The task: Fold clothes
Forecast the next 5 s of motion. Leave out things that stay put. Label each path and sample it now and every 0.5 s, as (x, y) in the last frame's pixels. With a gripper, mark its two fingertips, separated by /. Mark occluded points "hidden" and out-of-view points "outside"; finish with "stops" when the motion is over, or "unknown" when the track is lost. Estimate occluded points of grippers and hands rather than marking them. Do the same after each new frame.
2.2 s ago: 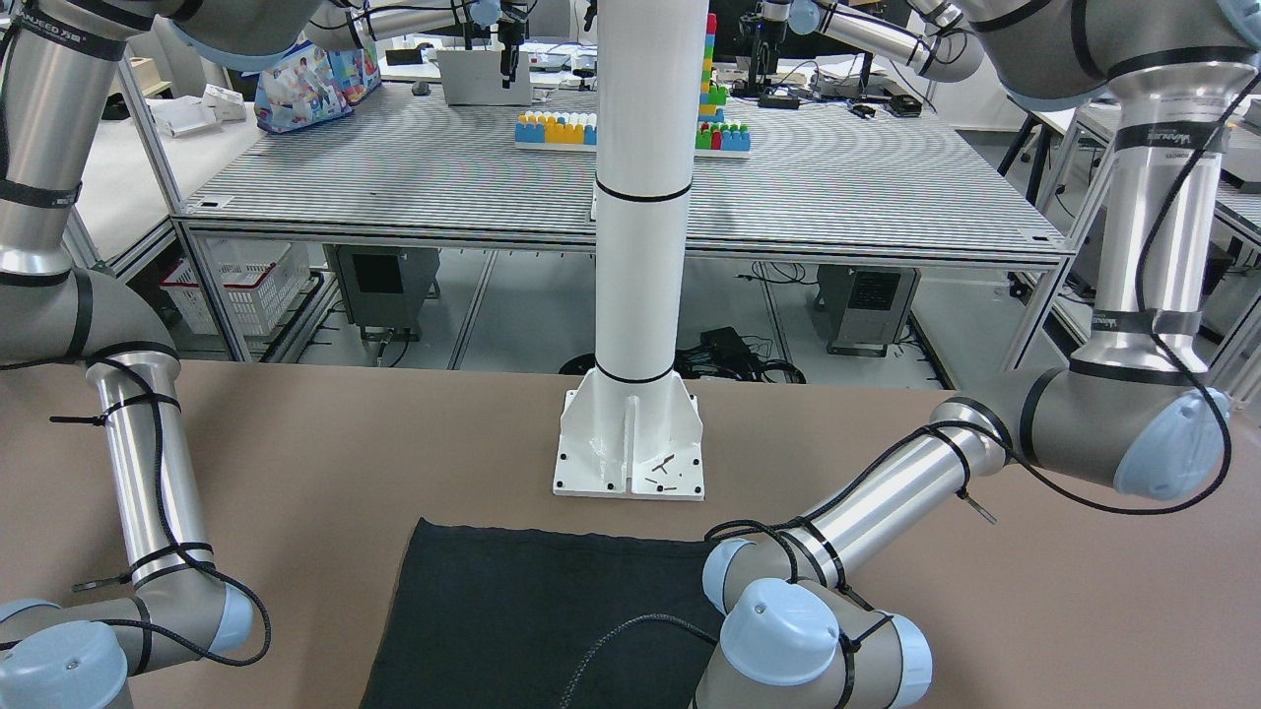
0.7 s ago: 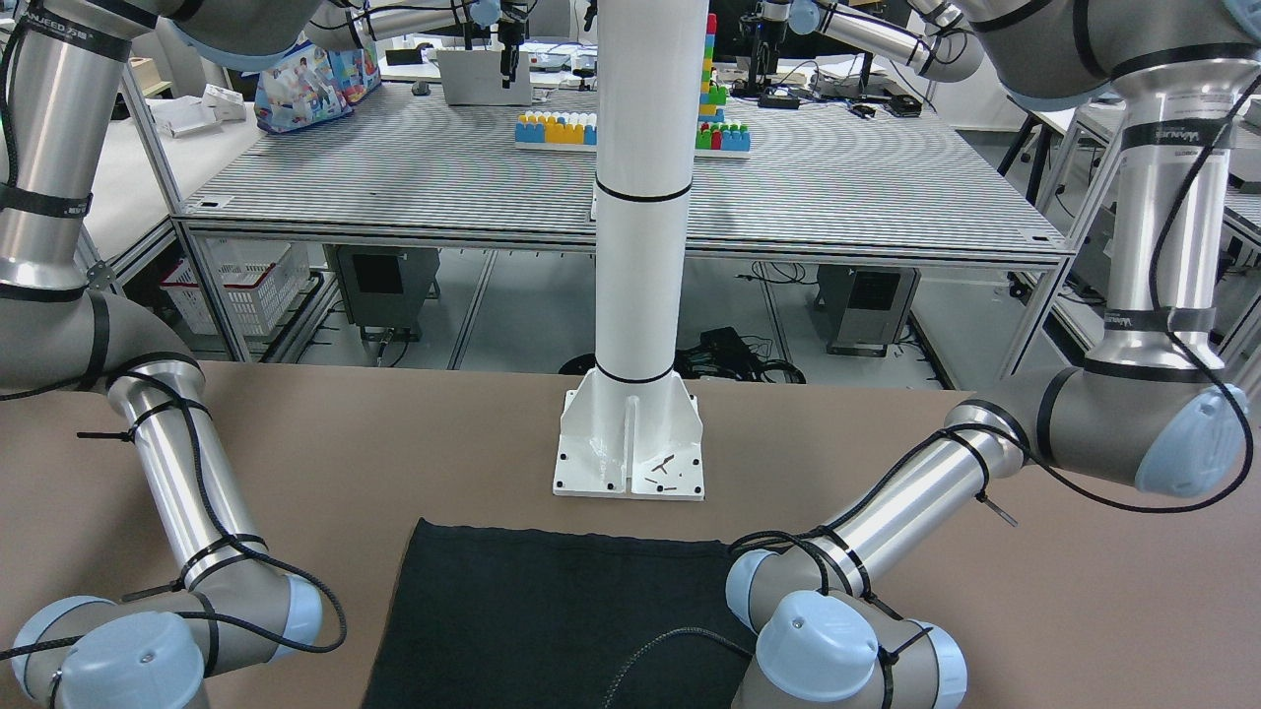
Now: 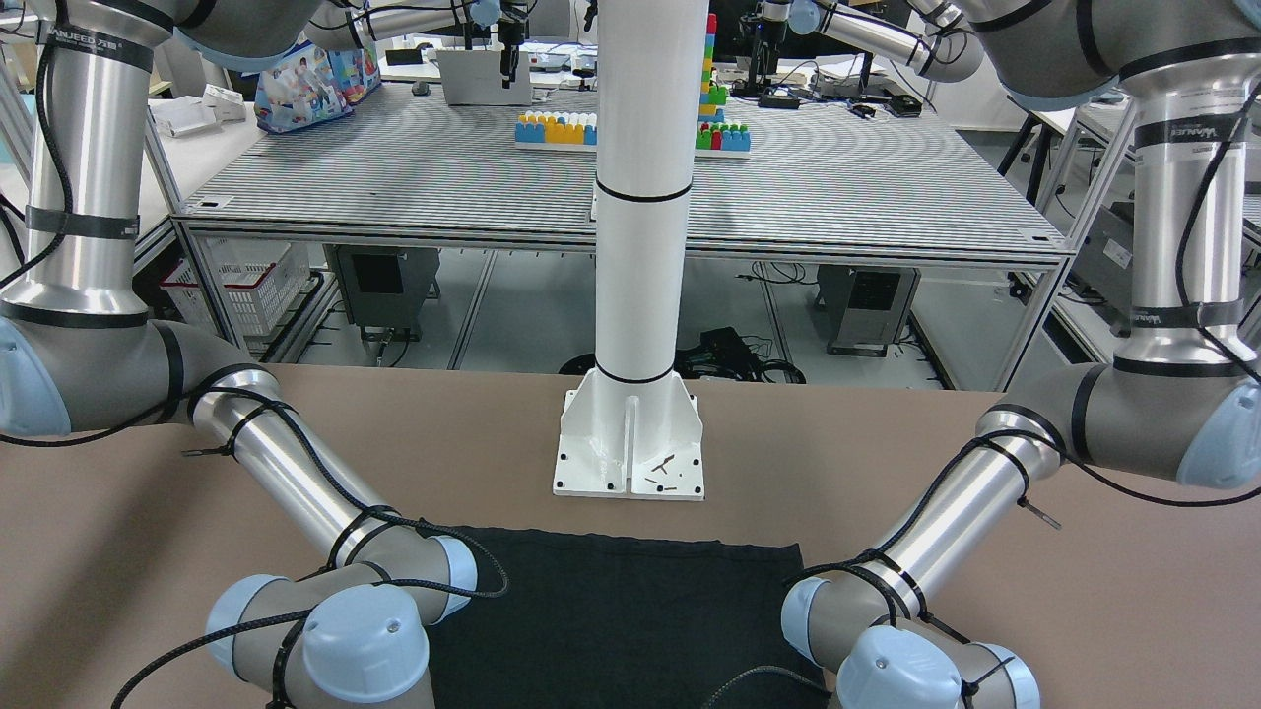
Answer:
left gripper: outside outside outside outside outside (455, 660)/(524, 644) (442, 624)/(505, 610) (425, 576)/(480, 563) (413, 544)/(462, 532) stops
right gripper: outside outside outside outside outside (764, 685)/(827, 707) (767, 643)/(825, 661) (770, 584)/(822, 597) (773, 546)/(817, 556) (775, 546)/(809, 557) (780, 546)/(804, 555)

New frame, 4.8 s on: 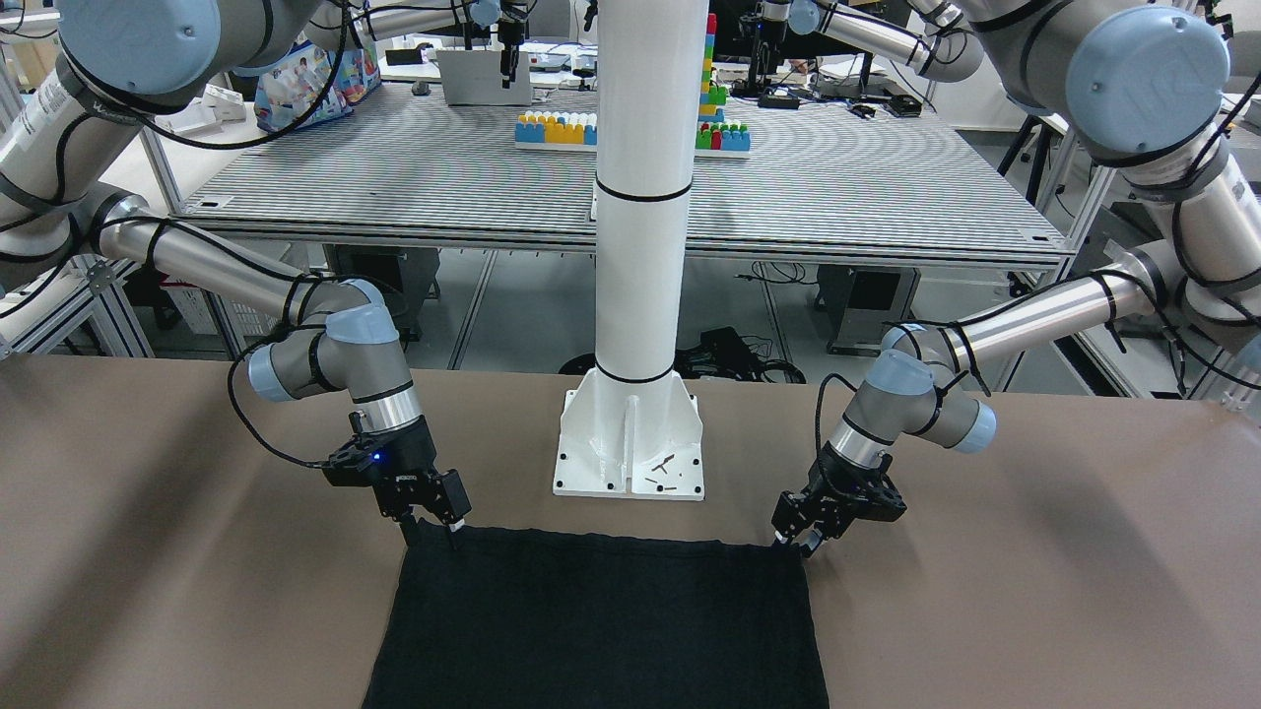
left gripper: (412, 544)/(459, 532) (412, 544)/(459, 532) (412, 544)/(459, 532) (412, 544)/(459, 532) (403, 542)/(450, 531) (389, 540)/(437, 531) (376, 538)/(423, 530) (387, 523)/(426, 523) (399, 522)/(428, 523) (410, 524)/(429, 523) (417, 527)/(427, 525)

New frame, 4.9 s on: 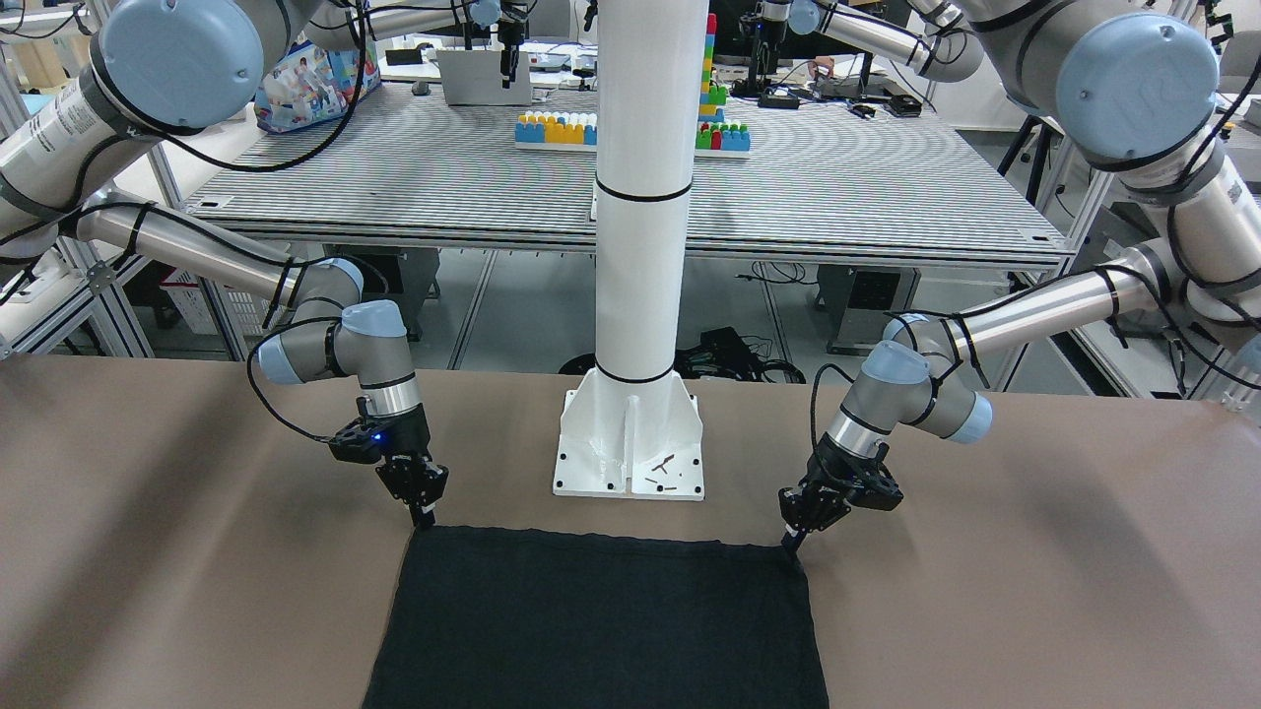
black T-shirt: (599, 624) (600, 622) (600, 621) (601, 619) (604, 617) (617, 586) (624, 567) (620, 576) (623, 604) (619, 627) (610, 645)
left gripper: (420, 526)/(429, 524) (407, 533)/(416, 531) (394, 541)/(403, 538) (382, 549)/(390, 545) (409, 515)/(417, 511) (447, 438)/(454, 434) (460, 402)/(467, 398) (446, 427)/(454, 423) (407, 473)/(415, 469) (385, 543)/(393, 540) (377, 625)/(385, 624)
right gripper: (786, 547)/(794, 551) (791, 545)/(798, 549) (795, 542)/(803, 546) (799, 540)/(807, 544) (798, 503)/(806, 507) (796, 428)/(803, 432) (798, 413)/(804, 417) (805, 475)/(812, 479) (855, 535)/(863, 540) outside outside

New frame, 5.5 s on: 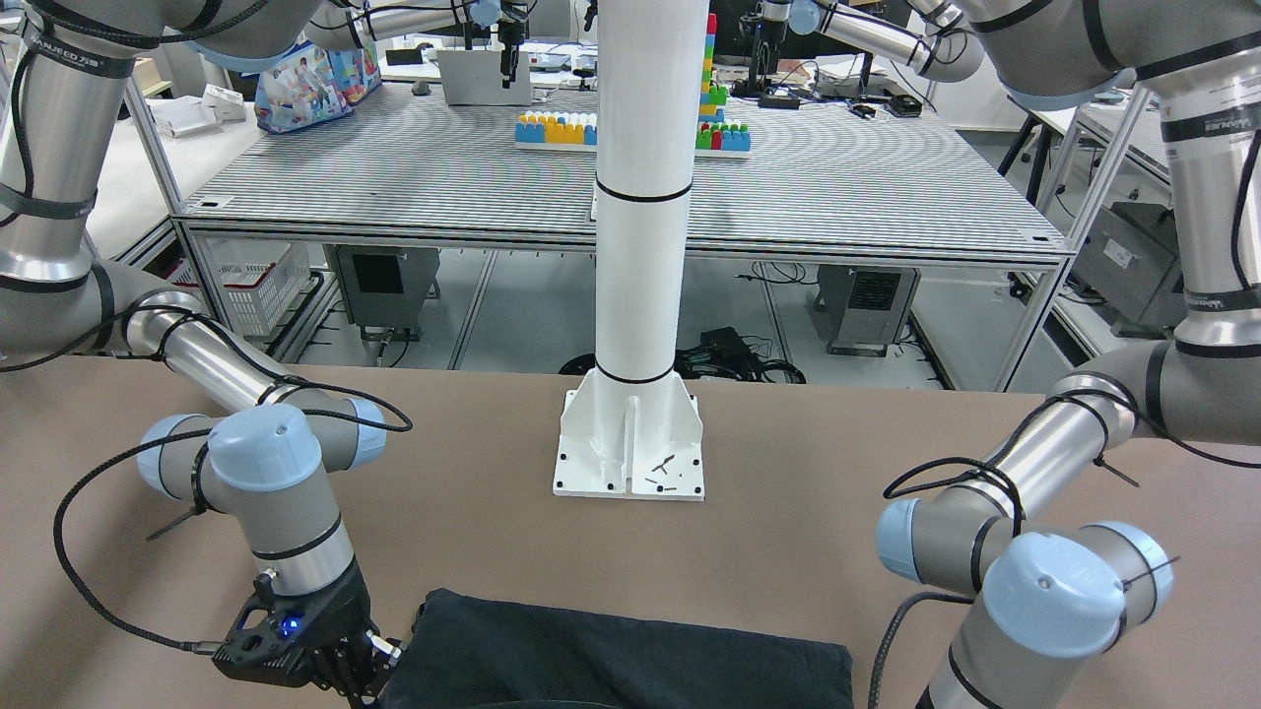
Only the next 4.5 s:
right gripper: outside outside outside outside outside outside outside (801, 662)/(865, 685) (810, 664)/(833, 679) (816, 670)/(829, 679)

